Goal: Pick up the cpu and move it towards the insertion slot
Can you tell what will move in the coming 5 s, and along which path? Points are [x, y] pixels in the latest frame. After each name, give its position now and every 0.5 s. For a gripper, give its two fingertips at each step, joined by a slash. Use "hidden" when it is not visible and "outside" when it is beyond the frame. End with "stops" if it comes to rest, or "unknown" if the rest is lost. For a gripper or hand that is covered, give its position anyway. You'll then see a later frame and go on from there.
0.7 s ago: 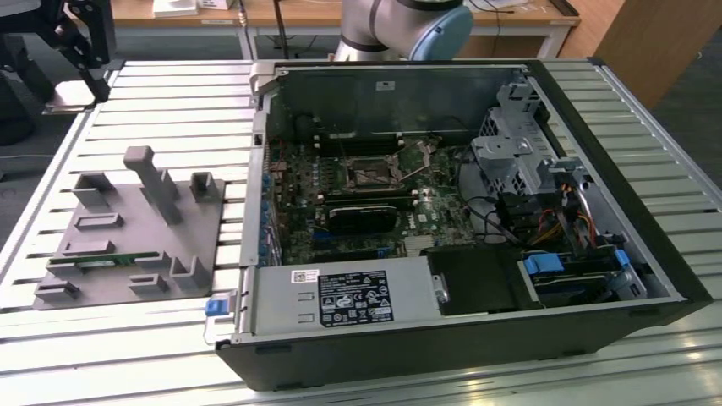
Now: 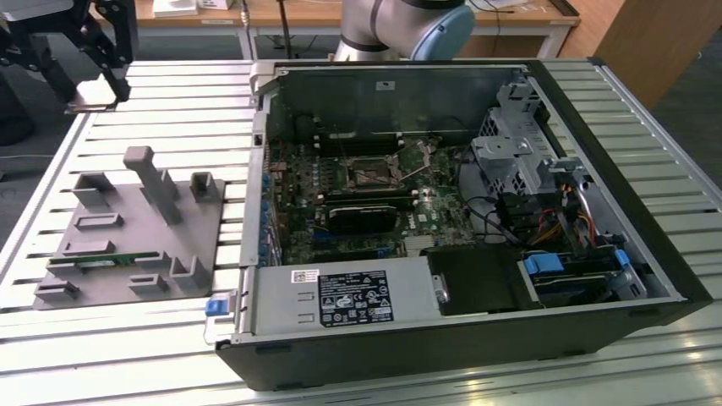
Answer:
square silver CPU: [94, 96] [108, 95] [121, 95] [132, 94] [142, 94] [153, 94] [163, 93] [174, 93] [185, 92] [195, 91] [206, 90]
gripper: [121, 97]/[74, 98] [136, 96]/[90, 98] [150, 96]/[104, 97] [161, 95]/[115, 97] [169, 95]/[123, 96] [178, 95]/[132, 96] [189, 94]/[144, 96] [199, 94]/[154, 95] [209, 93]/[165, 95] [219, 93]/[175, 94] [231, 92]/[187, 93]

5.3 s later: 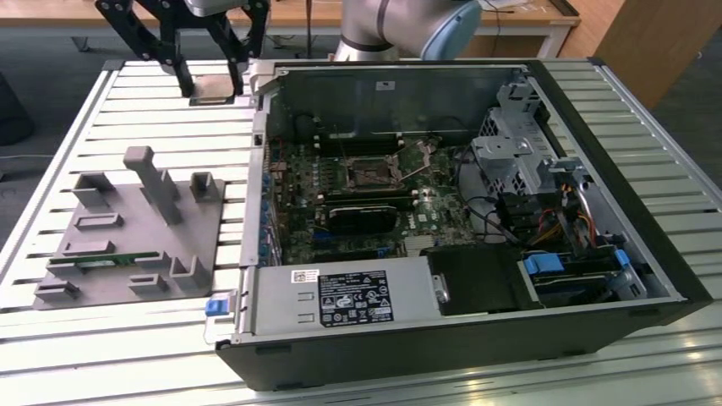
square silver CPU: [213, 89] [227, 88] [240, 86] [252, 83] [265, 80] [278, 78] [290, 75] [302, 73] [314, 71] [324, 69] [336, 66]
gripper: [239, 90]/[195, 92] [252, 88]/[210, 90] [265, 86]/[223, 87] [277, 84]/[236, 85] [288, 82]/[247, 83] [300, 80]/[259, 81] [311, 78]/[271, 79] [322, 75]/[283, 76] [333, 73]/[294, 74] [344, 71]/[306, 72] [355, 68]/[317, 69]

